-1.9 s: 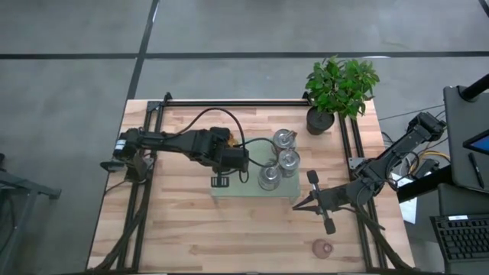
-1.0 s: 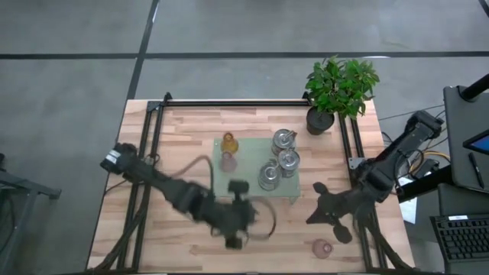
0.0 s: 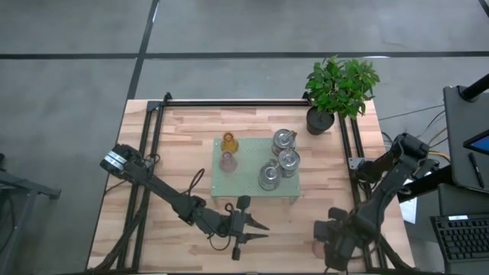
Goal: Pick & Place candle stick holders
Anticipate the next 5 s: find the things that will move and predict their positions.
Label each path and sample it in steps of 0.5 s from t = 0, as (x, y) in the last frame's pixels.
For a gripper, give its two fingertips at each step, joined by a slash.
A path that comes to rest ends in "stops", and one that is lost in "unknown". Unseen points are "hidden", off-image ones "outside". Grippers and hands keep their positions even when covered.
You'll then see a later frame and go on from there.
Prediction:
pink glass candle holder: (322, 248) (321, 248) (319, 247) hidden (290, 238) (280, 238) (272, 234) (263, 233) (258, 230) stops
robot's right gripper: (327, 249)/(328, 240) (330, 246)/(330, 240) (324, 246)/(324, 245) (304, 241)/(304, 240) (290, 240)/(290, 238) (284, 237)/(284, 236) (278, 235)/(278, 234) (268, 231)/(268, 229) (262, 228)/(262, 227) (262, 228)/(262, 226) (264, 234)/(263, 228)

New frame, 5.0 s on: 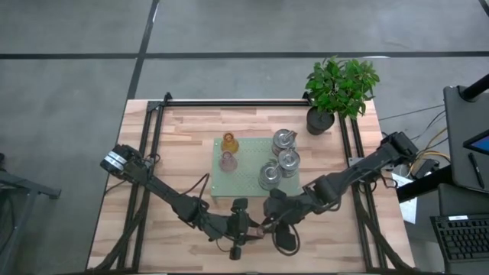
pink glass candle holder: (255, 231) (253, 231) (232, 199) (230, 192) (228, 185) (227, 181) (228, 183) (230, 184) (230, 182) stops
robot's left gripper: (265, 228)/(264, 236) (262, 229)/(261, 237) (239, 190)/(243, 197) (225, 170)/(230, 175) (224, 171)/(229, 176) (227, 171)/(233, 177) (228, 173)/(234, 182) (228, 172)/(235, 181) (227, 169)/(235, 178) stops
robot's right gripper: (264, 234)/(263, 228) (275, 238)/(273, 227) (281, 242)/(278, 230) (281, 239)/(279, 229) (280, 236)/(278, 226) stops

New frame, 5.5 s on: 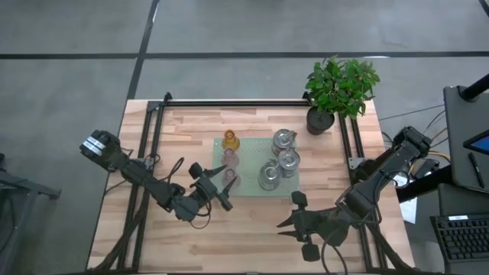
robot's left gripper: (227, 165)/(236, 176) (230, 168)/(238, 179) (237, 193)/(237, 193) (212, 183)/(212, 184) (195, 167)/(195, 167) (189, 167)/(189, 167) stops
robot's right gripper: (278, 233)/(278, 228) (276, 226)/(276, 221) (276, 212)/(276, 212) (294, 190)/(294, 190) (302, 175)/(302, 175) (308, 170)/(308, 170) (311, 167)/(311, 167) stops

